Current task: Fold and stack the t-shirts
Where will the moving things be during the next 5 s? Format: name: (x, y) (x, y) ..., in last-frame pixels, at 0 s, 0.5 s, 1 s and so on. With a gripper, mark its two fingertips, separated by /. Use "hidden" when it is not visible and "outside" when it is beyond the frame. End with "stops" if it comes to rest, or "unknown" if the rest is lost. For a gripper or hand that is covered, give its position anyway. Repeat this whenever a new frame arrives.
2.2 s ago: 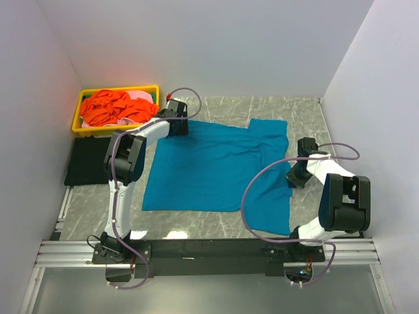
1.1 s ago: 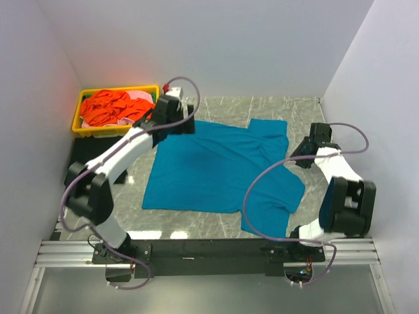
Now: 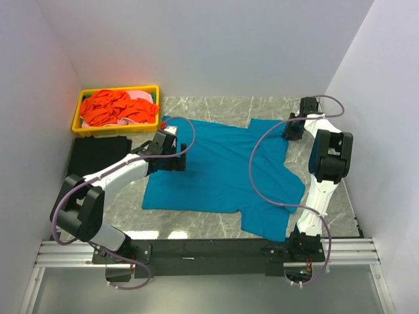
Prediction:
teal t-shirt: (228, 172) (228, 171) (230, 169) (230, 170) (228, 172) (227, 173) (227, 173) (227, 175) (228, 177) (228, 179) (228, 181)
robot's left gripper: (163, 165)/(184, 166) (161, 166)/(182, 167) (159, 168)/(180, 170) (157, 170)/(178, 171) (153, 193)/(170, 189) (144, 170)/(164, 162) (153, 157)/(172, 153) (154, 169)/(172, 164) (148, 187)/(167, 182) (156, 143)/(169, 140) (156, 140)/(167, 137)
robot's right gripper: (282, 137)/(285, 138) (286, 125)/(286, 125) (284, 119)/(290, 120) (268, 136)/(276, 138) (266, 161)/(274, 163) (270, 146)/(276, 149) (266, 150)/(272, 152) (276, 162)/(282, 165) (280, 175)/(288, 178) (281, 157)/(288, 160) (279, 158)/(286, 161)

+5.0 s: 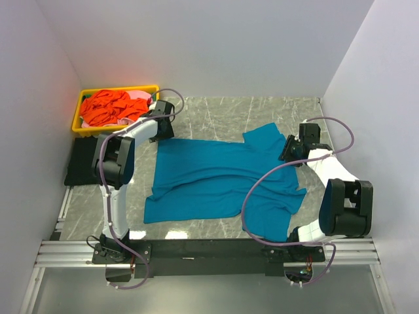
teal t-shirt: (228, 181) (228, 181) (228, 181) (228, 181) (228, 181) (228, 181) (228, 181) (228, 180) (230, 147) stops
robot's left gripper: (156, 141)/(167, 138) (160, 140)/(166, 138) (163, 138)/(163, 138) (163, 138)/(163, 138) (163, 138)/(163, 138) (163, 139)/(163, 139) (163, 139)/(163, 139) (160, 138)/(160, 138) (156, 105)/(156, 105) stops
robot's right gripper: (279, 158)/(286, 161) (279, 159)/(286, 161) (283, 140)/(290, 143) (278, 126)/(286, 128) (276, 129)/(283, 130) (272, 128)/(279, 130) (274, 130)/(274, 130) (276, 127)/(276, 127) (292, 78)/(292, 78) (289, 97)/(289, 97) (300, 96)/(300, 96)

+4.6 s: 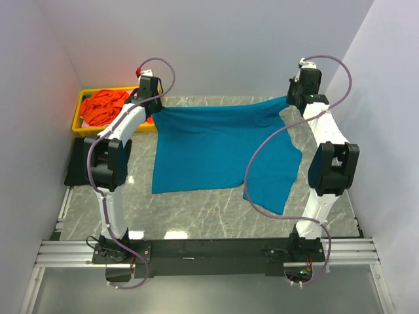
teal t-shirt: (228, 151) (229, 144) (236, 126) (246, 158) (229, 178) (230, 169) (228, 162) (227, 163) (226, 168) (225, 172) (225, 173)
robot's left gripper: (156, 108)/(156, 108) (151, 100)/(151, 100) (118, 72)/(118, 72) (116, 77)/(116, 77) (167, 120)/(167, 120) (169, 113)/(169, 113) (168, 105)/(168, 105) (167, 108)/(167, 108) (167, 113)/(167, 113) (166, 115)/(166, 115) (165, 118)/(166, 118)
robot's right gripper: (291, 97)/(291, 97) (308, 92)/(308, 92) (380, 95)/(380, 95) (414, 108)/(414, 108) (308, 123)/(308, 123) (296, 117)/(296, 117) (298, 115)/(298, 115) (300, 123)/(300, 123) (294, 140)/(294, 140) (291, 159)/(291, 159) (284, 172)/(284, 172)

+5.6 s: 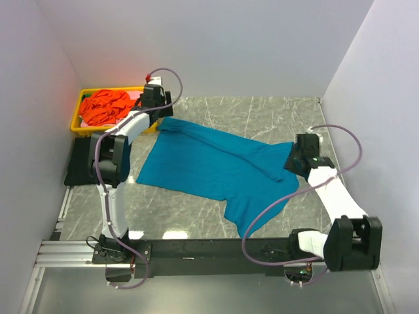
teal t-shirt: (225, 173) (225, 173) (225, 174) (226, 181) stops
robot's left gripper: (155, 112)/(170, 110) (157, 121)/(174, 117) (157, 163)/(166, 161) (153, 192)/(162, 187) (144, 176)/(159, 166) (148, 144)/(162, 138) (145, 154)/(159, 147) (144, 168)/(159, 161) (147, 172)/(156, 168) (147, 172)/(154, 169) (147, 171)/(153, 169)
robot's right gripper: (287, 166)/(294, 169) (287, 158)/(293, 163) (279, 167)/(283, 171) (287, 164)/(291, 168) (285, 150)/(289, 154) (281, 137)/(286, 141) (279, 142)/(283, 146) (280, 144)/(285, 148) (279, 150)/(282, 152) (278, 152)/(281, 153) (282, 145)/(282, 145)

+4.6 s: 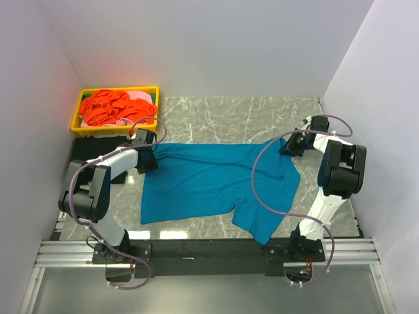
robot's left gripper: (147, 171)/(153, 169) (147, 172)/(153, 169) (145, 172)/(155, 168) (140, 171)/(151, 165) (144, 169)/(150, 166) (144, 170)/(150, 167) (143, 170)/(148, 167) (143, 169)/(148, 167) (143, 169)/(147, 168) (140, 170)/(148, 166) (146, 161)/(152, 156)
robot's right gripper: (280, 151)/(280, 152) (284, 141)/(284, 141) (285, 139)/(287, 140) (258, 138)/(264, 139) (228, 152)/(232, 149) (224, 160)/(227, 156) (223, 159)/(226, 155) (226, 157)/(226, 157) (229, 154)/(229, 154) (231, 157)/(231, 157) (230, 157)/(230, 157)

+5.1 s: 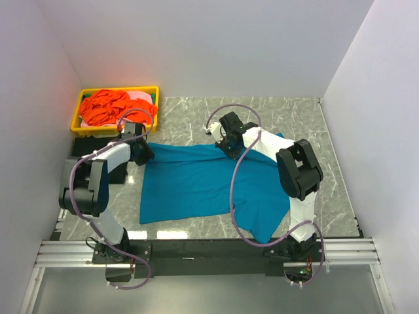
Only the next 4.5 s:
robot's left gripper: (148, 161)/(153, 158) (149, 159)/(149, 159) (146, 167)/(149, 164) (141, 153)/(151, 146) (149, 154)/(159, 149) (149, 154)/(158, 150) (148, 154)/(156, 150) (147, 153)/(154, 150) (146, 154)/(155, 150) (144, 156)/(155, 152)
robot's right gripper: (230, 157)/(230, 157) (230, 157)/(230, 157) (230, 158)/(231, 156) (256, 131)/(263, 130) (279, 133)/(285, 136) (276, 134)/(280, 138) (276, 133)/(278, 136) (284, 138)/(284, 138) (287, 138)/(287, 138) (288, 135)/(289, 138)

